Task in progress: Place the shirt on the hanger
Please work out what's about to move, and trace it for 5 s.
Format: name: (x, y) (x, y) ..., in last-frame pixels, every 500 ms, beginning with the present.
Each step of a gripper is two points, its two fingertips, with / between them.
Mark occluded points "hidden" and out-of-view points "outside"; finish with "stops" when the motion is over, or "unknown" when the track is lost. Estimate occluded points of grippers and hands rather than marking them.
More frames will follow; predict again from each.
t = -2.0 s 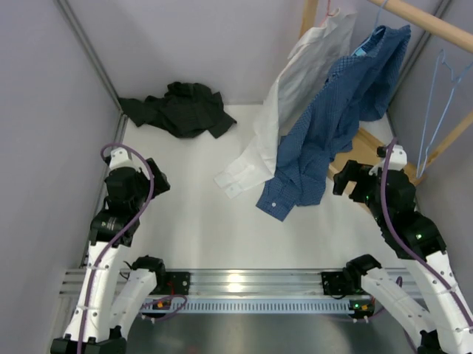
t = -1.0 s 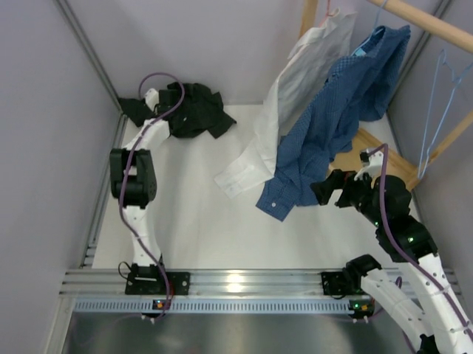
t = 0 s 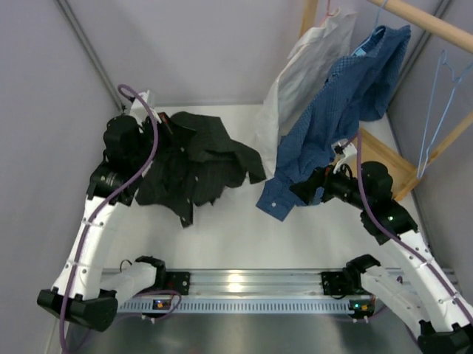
black pinstriped shirt: (194, 164) (227, 219) (228, 218) (229, 218) (230, 216) (233, 212) (245, 198) (251, 196) (253, 197) (255, 199) (240, 187)
robot's left gripper: (195, 132)/(195, 132) (232, 194)/(232, 194) (216, 173)/(235, 170) (193, 209)/(213, 204) (197, 233)/(213, 229) (209, 249)/(225, 248) (217, 243)/(217, 243) (192, 179)/(193, 179) (190, 234)/(214, 225) (211, 221)/(212, 221) (176, 127)/(176, 127)
robot's right gripper: (290, 187)/(308, 178) (266, 211)/(282, 197) (260, 223)/(276, 210) (254, 230)/(270, 214) (246, 196)/(258, 187) (252, 176)/(252, 175) (262, 148)/(262, 148) (287, 145)/(287, 145) (292, 145)/(292, 145) (284, 155)/(284, 154) (281, 176)/(281, 176)

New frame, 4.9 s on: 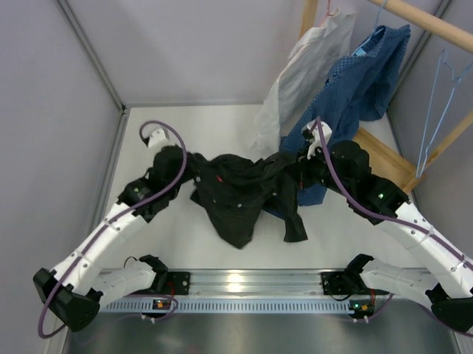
black pinstriped shirt: (245, 192) (224, 174) (228, 210) (232, 218) (232, 220) (247, 219) (247, 219) (246, 219) (243, 215) stops
robot's left gripper: (191, 164)/(191, 164) (192, 117)/(192, 117) (252, 238)/(252, 238) (263, 242)/(263, 242) (246, 223)/(268, 239) (218, 179)/(239, 182) (250, 193)/(266, 194) (256, 204)/(257, 204) (231, 160)/(231, 160) (216, 169)/(216, 169) (217, 183)/(217, 183)
robot's right gripper: (285, 167)/(286, 167) (275, 199)/(286, 193) (274, 191)/(297, 187) (258, 213)/(276, 207) (266, 200)/(266, 200) (283, 195)/(283, 195) (280, 199)/(281, 199) (281, 199)/(281, 199) (279, 205)/(282, 202) (276, 192)/(286, 180) (247, 195)/(254, 184)

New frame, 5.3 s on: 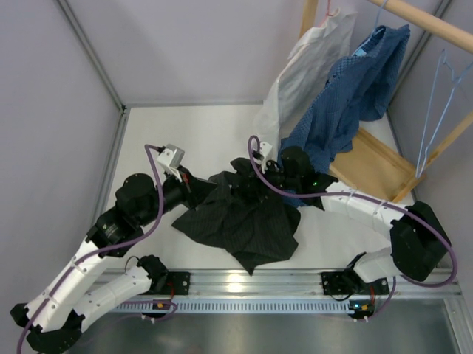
black pinstriped shirt: (242, 215) (242, 215) (233, 171) (253, 165) (261, 216) (261, 216) (261, 216) (262, 215) (265, 215) (266, 213) (258, 201)
robot's left gripper: (216, 184)/(216, 184) (214, 183)/(214, 183) (188, 96)/(188, 96) (232, 163)/(232, 163) (245, 200)/(245, 200) (246, 204)/(246, 204) (245, 207)/(245, 207) (224, 175)/(245, 184) (255, 189)/(266, 206) (273, 195)/(273, 195) (219, 152)/(219, 152)
robot's right gripper: (242, 193)/(250, 182) (244, 192)/(247, 189) (232, 111)/(233, 111) (287, 161)/(288, 161) (282, 212)/(302, 195) (261, 191)/(280, 167) (259, 201)/(264, 189) (289, 180)/(289, 180) (293, 190)/(293, 189) (294, 193)/(294, 193) (293, 187)/(293, 187)

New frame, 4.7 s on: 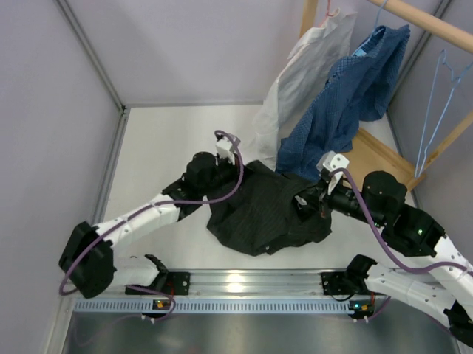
black pinstriped shirt: (267, 210) (249, 193) (248, 203) (250, 205) (250, 205) (250, 205) (250, 205) (248, 209) stops
robot's left gripper: (253, 171)/(253, 171) (192, 141)/(192, 141) (187, 179)/(212, 176) (240, 176)/(254, 181) (249, 171)/(260, 174) (244, 175)/(251, 176) (245, 176)/(245, 176) (236, 192)/(236, 192) (232, 202)/(232, 202) (230, 205)/(230, 205) (231, 208)/(231, 208)
robot's right gripper: (296, 191)/(297, 190) (277, 175)/(277, 175) (268, 176)/(269, 175) (264, 162)/(265, 162) (265, 165)/(266, 165) (266, 164)/(266, 164) (263, 166)/(281, 160) (361, 109)/(399, 115) (408, 119)/(451, 131) (402, 146)/(423, 151) (417, 139)/(419, 139)

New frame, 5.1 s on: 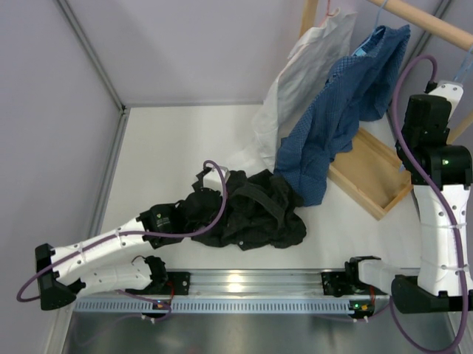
black pinstriped shirt: (248, 209) (248, 209) (248, 209) (248, 209) (246, 207) (245, 205) (245, 205) (243, 201) (235, 195) (230, 197) (222, 177)
light blue wire hanger: (438, 105) (432, 99) (415, 84) (378, 106) (312, 165) (293, 185) (283, 184) (264, 186) (248, 171) (236, 171) (236, 157)
robot's left gripper: (231, 208)/(231, 208) (231, 208)/(232, 209) (231, 208)/(231, 208) (220, 193)/(220, 193) (220, 169)/(221, 169) (231, 169)/(231, 169) (239, 180)/(239, 180) (238, 178)/(238, 178) (217, 151)/(217, 151) (227, 167)/(228, 167) (229, 148)/(229, 148)
robot's right gripper: (417, 139)/(418, 139) (419, 135)/(420, 135) (412, 114)/(413, 115) (392, 144)/(393, 144) (330, 200)/(330, 200) (318, 213)/(318, 213) (299, 209)/(299, 209) (277, 214)/(277, 214) (255, 195)/(255, 195) (243, 190)/(243, 190) (241, 184)/(241, 184)

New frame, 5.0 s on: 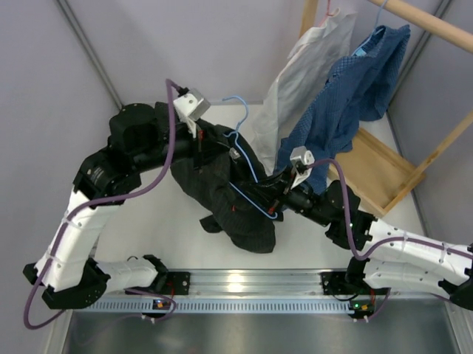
black pinstriped shirt: (222, 177) (228, 181) (230, 183) (232, 187) (228, 200) (219, 204) (217, 197) (218, 204) (220, 205) (226, 206) (228, 204)
light blue wire hanger: (236, 156) (244, 162) (251, 165) (257, 173) (254, 185) (246, 187) (225, 156) (224, 164) (224, 164) (220, 171) (217, 173)
robot's left gripper: (229, 148)/(229, 148) (242, 160)/(248, 173) (221, 115)/(239, 151) (253, 136)/(254, 159) (254, 166)/(252, 177) (246, 186)/(246, 187) (225, 148)/(226, 149) (224, 156)/(224, 157) (222, 153)/(223, 154) (214, 169)/(215, 170) (213, 169)/(214, 169)
robot's right gripper: (241, 184)/(241, 184) (244, 185)/(244, 185) (252, 187)/(252, 187) (260, 198)/(260, 198) (262, 209)/(262, 209) (265, 215)/(267, 203) (304, 192)/(314, 184) (260, 192)/(266, 195) (261, 185)/(261, 185) (285, 158)/(285, 158) (272, 156)/(273, 156)

